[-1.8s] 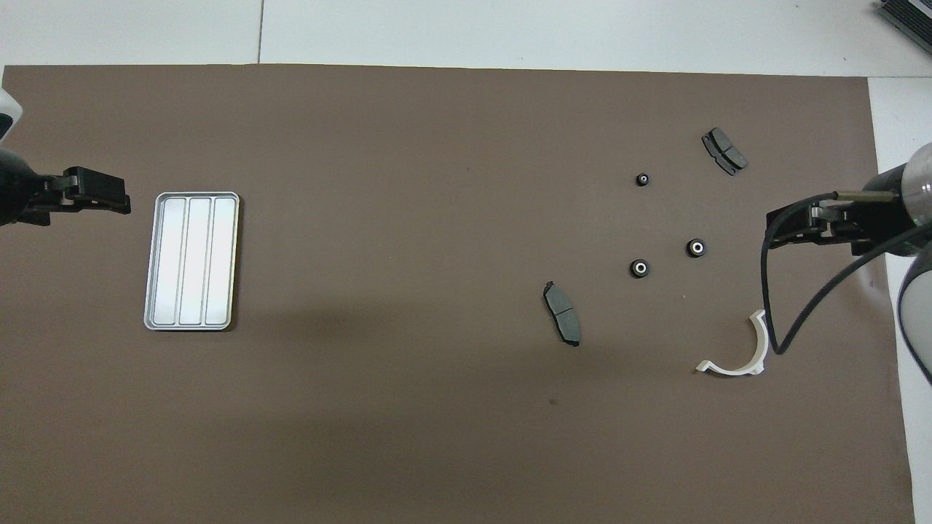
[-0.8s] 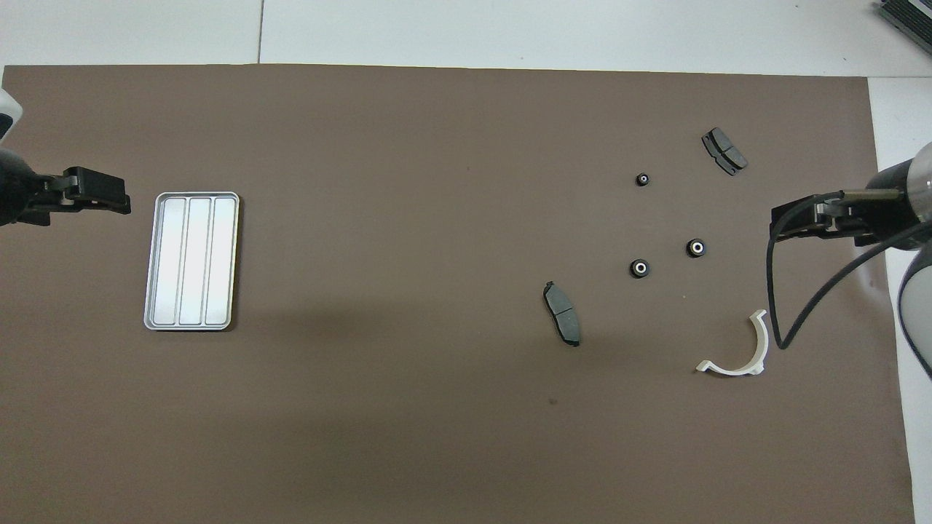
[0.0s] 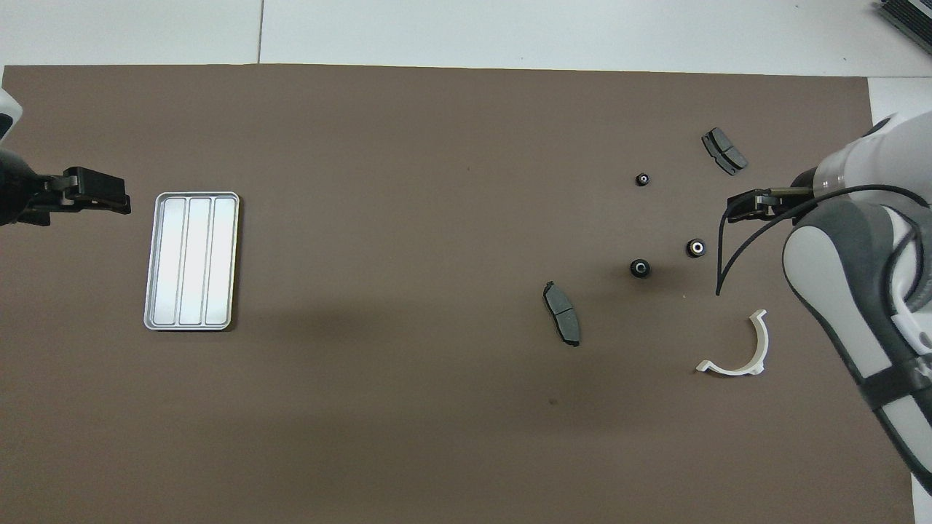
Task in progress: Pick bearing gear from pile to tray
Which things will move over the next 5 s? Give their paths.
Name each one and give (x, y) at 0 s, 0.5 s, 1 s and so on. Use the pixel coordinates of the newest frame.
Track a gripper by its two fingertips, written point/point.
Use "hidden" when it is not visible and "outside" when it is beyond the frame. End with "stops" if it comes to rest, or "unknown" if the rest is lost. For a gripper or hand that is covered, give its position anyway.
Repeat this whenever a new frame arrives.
black bearing gear: (696, 247) (696, 247) (696, 247) (696, 247) (696, 247) hidden hidden hidden hidden hidden (431, 281)
robot's right gripper: (793, 216)/(733, 214) (762, 211)/(708, 212) (736, 227)/(687, 228) (724, 244)/(682, 246) (710, 246)/(692, 246) (672, 225)/(653, 224) (574, 227)/(556, 225) (489, 235)/(470, 231) (443, 274)/(425, 271) (455, 280)/(418, 274) (520, 257)/(468, 250)

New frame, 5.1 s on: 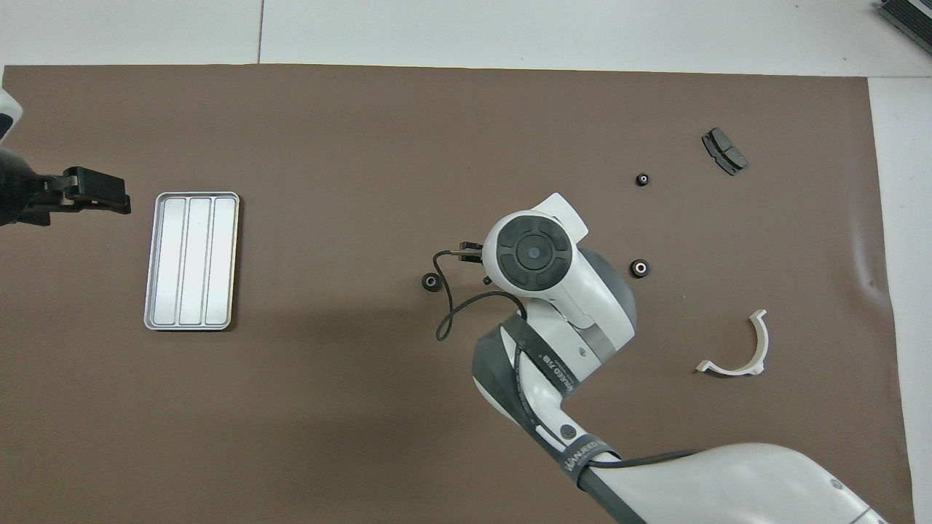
robot's left gripper: (120, 203)/(43, 215) (123, 206)/(46, 217) (176, 219)/(103, 230) (311, 215)/(250, 228) (424, 240)/(371, 255) (454, 267)/(403, 279) (452, 269)/(404, 277) (449, 273)/(407, 279) (441, 277)/(412, 281) stops
robot's right gripper: (537, 259)/(484, 254) (618, 262)/(565, 264) (678, 259)/(627, 264) (671, 267)/(623, 271) (657, 265)/(625, 267) (651, 262)/(633, 264) (650, 260)/(632, 261) (652, 252)/(633, 252) (653, 263)/(634, 264) (652, 264)/(632, 265) (606, 257)/(586, 256)

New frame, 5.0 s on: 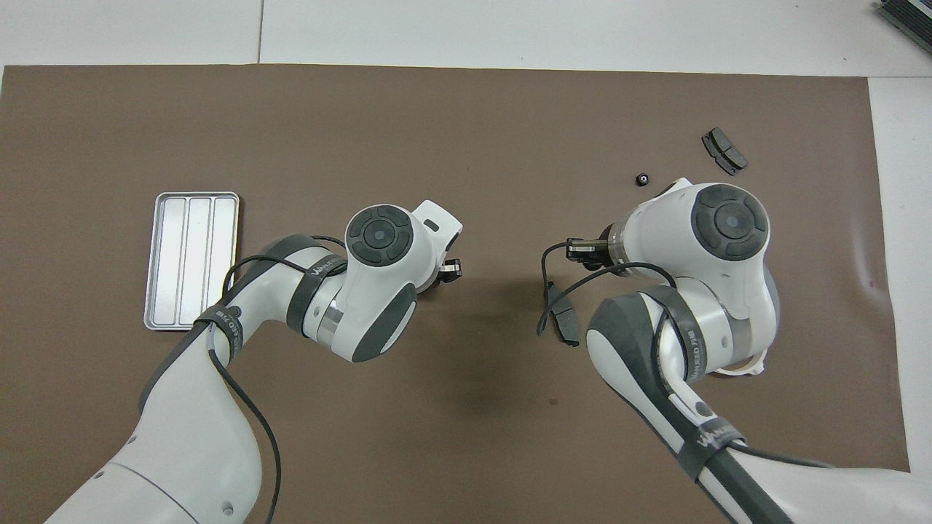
black bearing gear: hidden hidden (242, 249) (198, 259) (200, 261) (200, 261) hidden hidden (200, 261) stops
robot's left gripper: (435, 277)/(416, 280) (365, 247)/(346, 250) (239, 241)/(219, 240) (200, 255)/(181, 252) (206, 256)/(178, 251) (217, 249)/(187, 245) (306, 245)/(275, 247) (397, 230)/(366, 241) (464, 248)/(433, 260) stops
robot's right gripper: (604, 257)/(584, 255) (548, 242)/(529, 239) (477, 242)/(459, 238) (467, 259)/(444, 255) (502, 242)/(452, 233) (605, 197)/(554, 190) (667, 187)/(616, 184) (669, 189)/(628, 189) (661, 182)/(628, 184) (658, 177)/(631, 179) (657, 169)/(636, 171)

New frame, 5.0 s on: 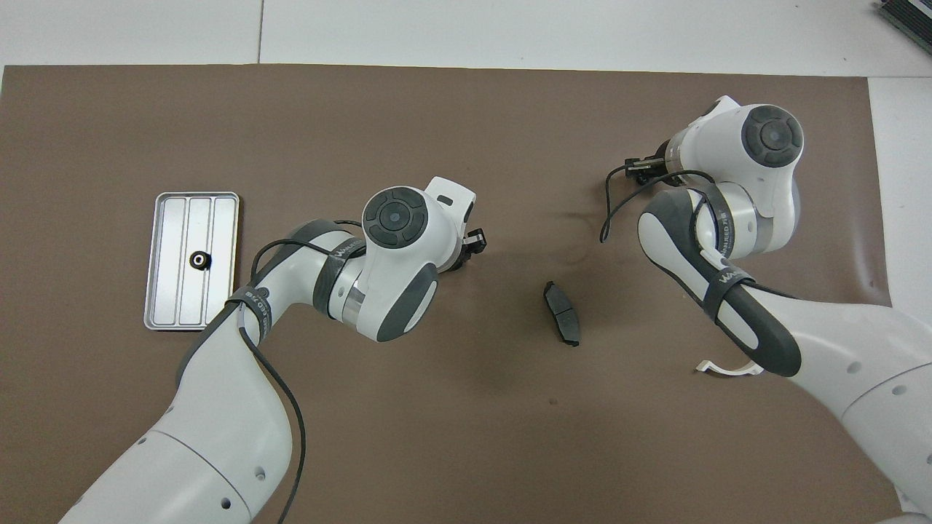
black bearing gear: hidden hidden hidden (385, 237) (280, 231) (201, 250) (172, 269) (178, 271) hidden hidden (179, 271)
robot's left gripper: (466, 251)/(438, 261) (459, 253)/(442, 260) (456, 252)/(438, 258) (394, 229)/(375, 235) (290, 223)/(270, 225) (210, 247)/(192, 244) (179, 268)/(161, 263) (188, 267)/(156, 258) (259, 253)/(223, 250) (363, 246)/(329, 252) (443, 261)/(411, 271)
robot's right gripper: (657, 169)/(636, 171) (655, 172)/(636, 173) (655, 168)/(643, 169) (653, 173)/(639, 173) (559, 205)/(546, 204) (480, 249)/(467, 246) (456, 266)/(432, 261) (503, 237)/(453, 222) (626, 227)/(569, 211) (726, 237)/(660, 227) (819, 232)/(744, 227)

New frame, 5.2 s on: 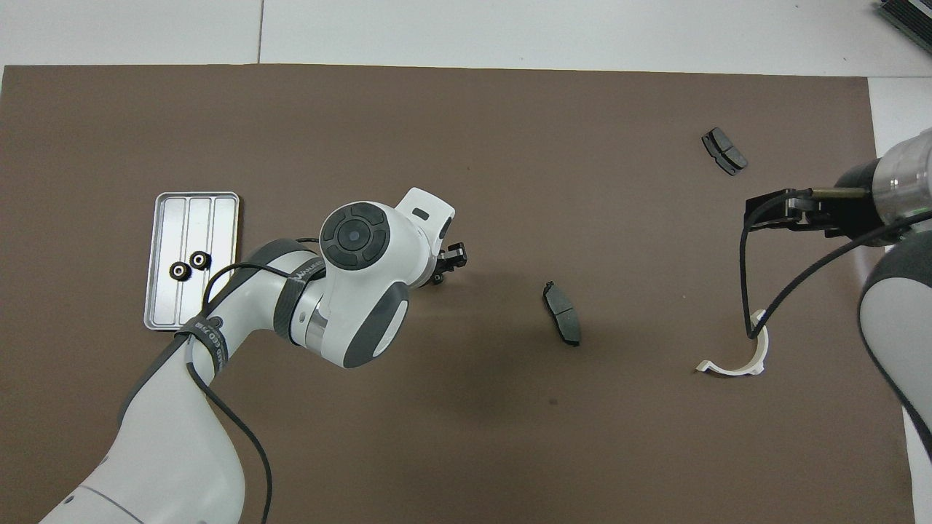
small black bearing gear: (435, 278) hidden hidden hidden hidden hidden hidden hidden hidden hidden (169, 295)
robot's left gripper: (449, 262)/(418, 272) (452, 267)/(422, 275) (456, 274)/(430, 281) (453, 275)/(433, 281) (449, 276)/(437, 280) (449, 276)/(437, 280) (439, 264)/(427, 268) (390, 243)/(378, 248) (271, 227)/(257, 229) (201, 250)/(188, 249) (167, 287)/(154, 285)
robot's right gripper: (827, 227)/(751, 222) (848, 232)/(770, 225) (846, 241)/(768, 234) (842, 246)/(764, 241) stops

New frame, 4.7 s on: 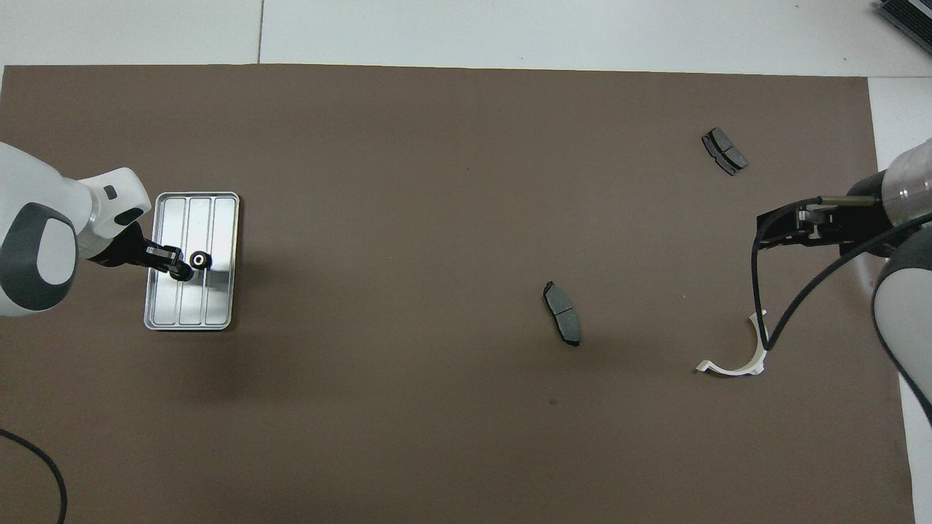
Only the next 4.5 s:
robot's left gripper: (178, 266)/(165, 264) (168, 297)/(156, 295) (171, 294)/(143, 287) (128, 256)/(75, 243) (106, 232)/(36, 229) (181, 239)/(107, 239) (168, 234)/(94, 236) (160, 231)/(85, 234) (156, 232)/(80, 236) (150, 230)/(72, 238)

